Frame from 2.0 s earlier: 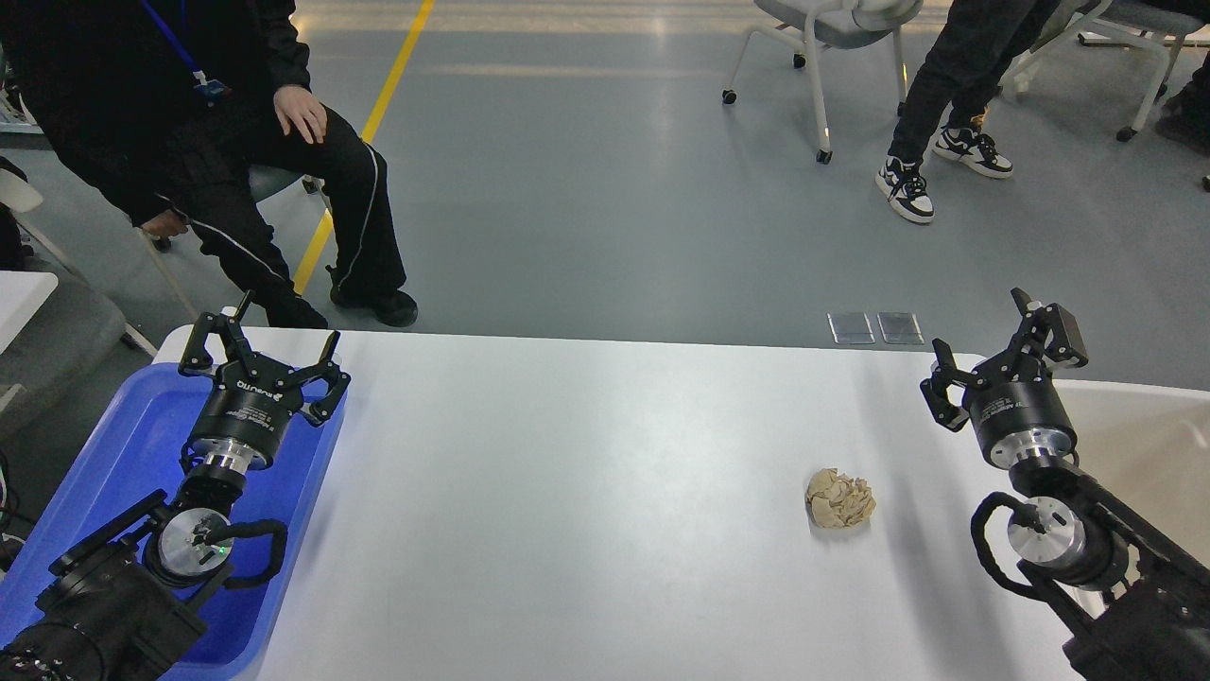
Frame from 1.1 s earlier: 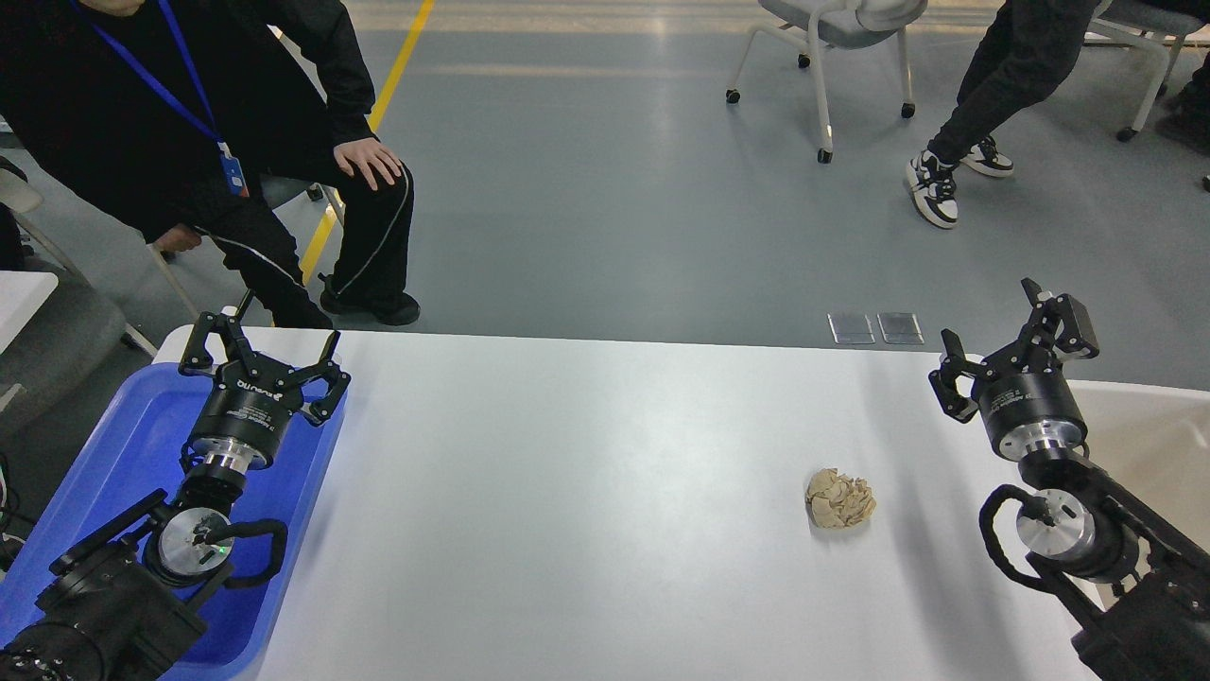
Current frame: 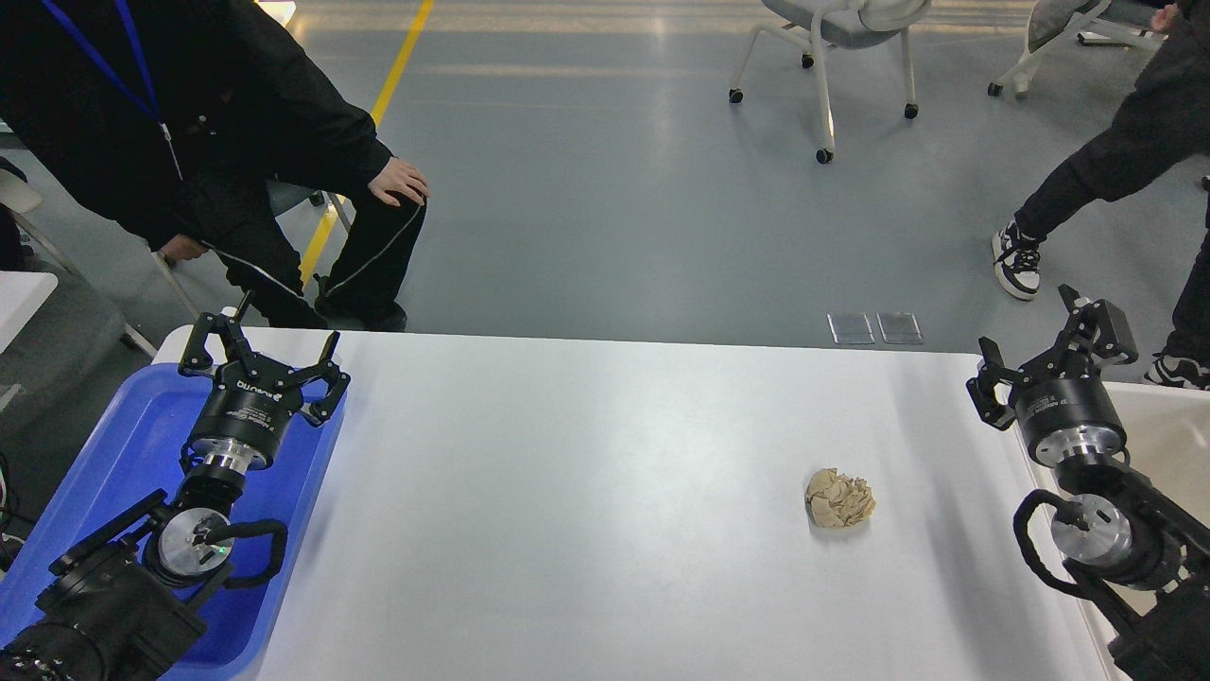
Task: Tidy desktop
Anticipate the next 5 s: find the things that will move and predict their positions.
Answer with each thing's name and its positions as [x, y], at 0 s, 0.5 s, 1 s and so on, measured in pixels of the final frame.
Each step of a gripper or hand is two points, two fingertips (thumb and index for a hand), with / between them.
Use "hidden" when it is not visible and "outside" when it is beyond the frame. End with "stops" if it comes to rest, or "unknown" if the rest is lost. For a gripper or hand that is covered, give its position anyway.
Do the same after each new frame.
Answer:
crumpled brown paper ball: [839, 499] [839, 499] [839, 499] [839, 499] [839, 499] [839, 499] [839, 498] [844, 492] [850, 480] [857, 466] [879, 427]
robot's right gripper: [1079, 291]/[1004, 336] [1082, 289]/[1010, 338] [943, 250]/[931, 313] [826, 326]/[864, 352] [793, 436]/[845, 426] [783, 482]/[835, 453] [796, 494]/[848, 460] [806, 503]/[858, 470] [833, 474]/[834, 474] [837, 473]/[837, 473] [852, 439]/[852, 439]

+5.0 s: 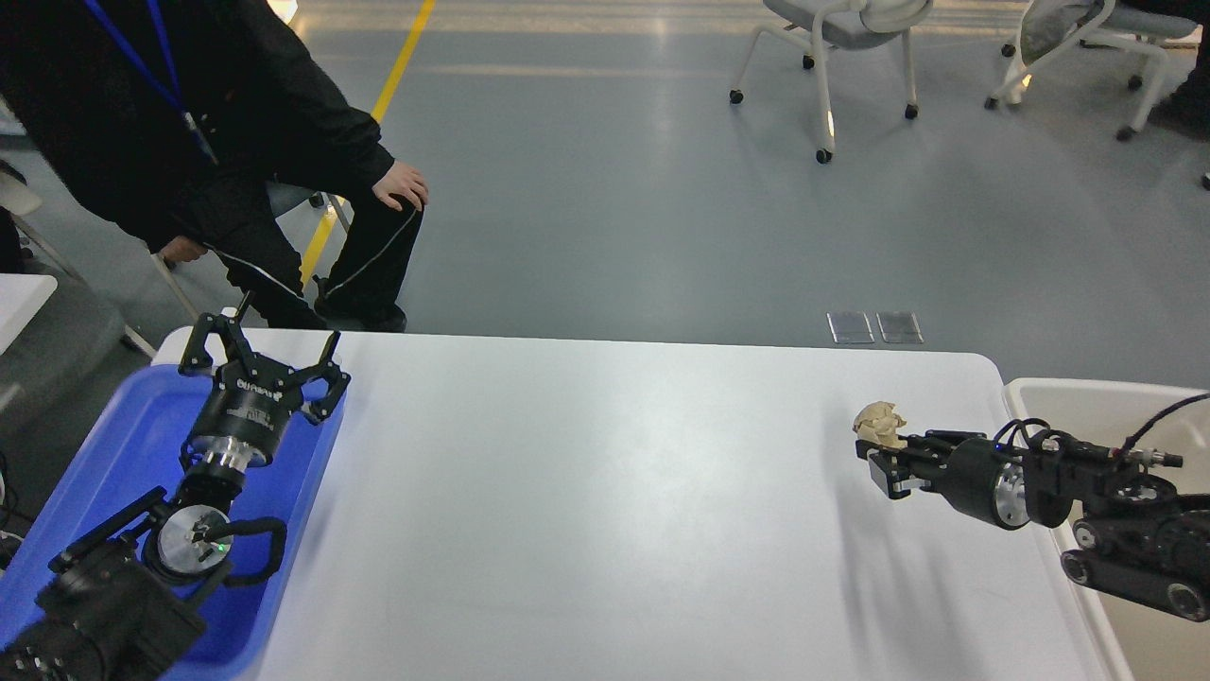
crumpled brown paper ball: [879, 428] [933, 359] [985, 297] [1068, 275] [1202, 323] hidden [1204, 537] hidden hidden hidden hidden
hand on the left: [206, 248]/[193, 257] [206, 248]/[193, 257] [206, 248]/[193, 257] [206, 248]/[193, 257] [206, 248]/[193, 257] [206, 248]/[193, 257] [206, 248]/[193, 257] [206, 248]/[193, 257] [206, 248]/[193, 257] [208, 246]/[195, 256] [241, 215]/[233, 225]
hand on the right: [399, 208]/[422, 208] [399, 208]/[422, 208] [399, 208]/[422, 208] [399, 208]/[422, 208] [399, 208]/[422, 208] [399, 208]/[422, 208] [399, 208]/[422, 208] [399, 208]/[422, 208] [399, 208]/[422, 208] [401, 207]/[423, 205] [402, 149]/[418, 154]
robot's right gripper: [852, 440]/[852, 440] [905, 341]/[905, 341] [938, 273]/[938, 273] [1046, 259]/[1046, 259] outside outside outside outside outside outside outside

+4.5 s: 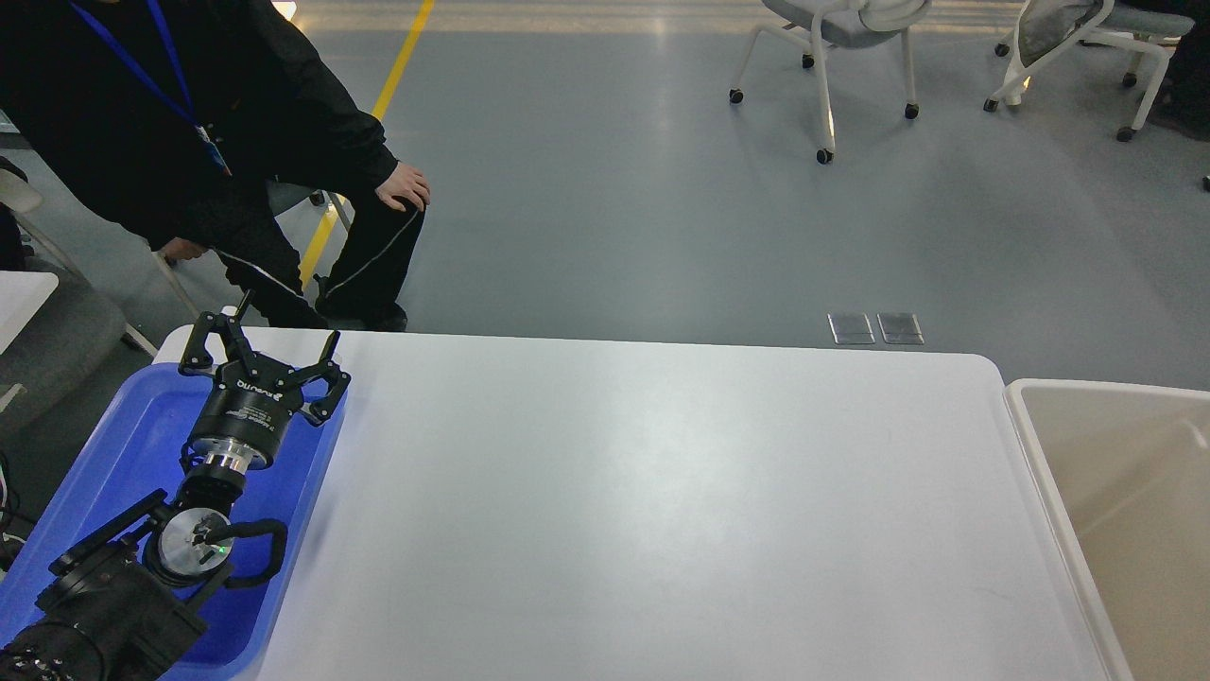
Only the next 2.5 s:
hand on the left: [206, 248]/[193, 257] [239, 217]/[231, 226] [273, 186]/[269, 195] [339, 170]/[334, 179] [474, 166]/[466, 171] [608, 161]/[597, 164]
hand on the right: [401, 210]/[423, 208] [402, 152]/[418, 157] [402, 94]/[412, 106] [427, 66]/[435, 79] outside outside
robot's right gripper: outside outside outside outside outside/[1135, 359] [1069, 308]/[998, 353]

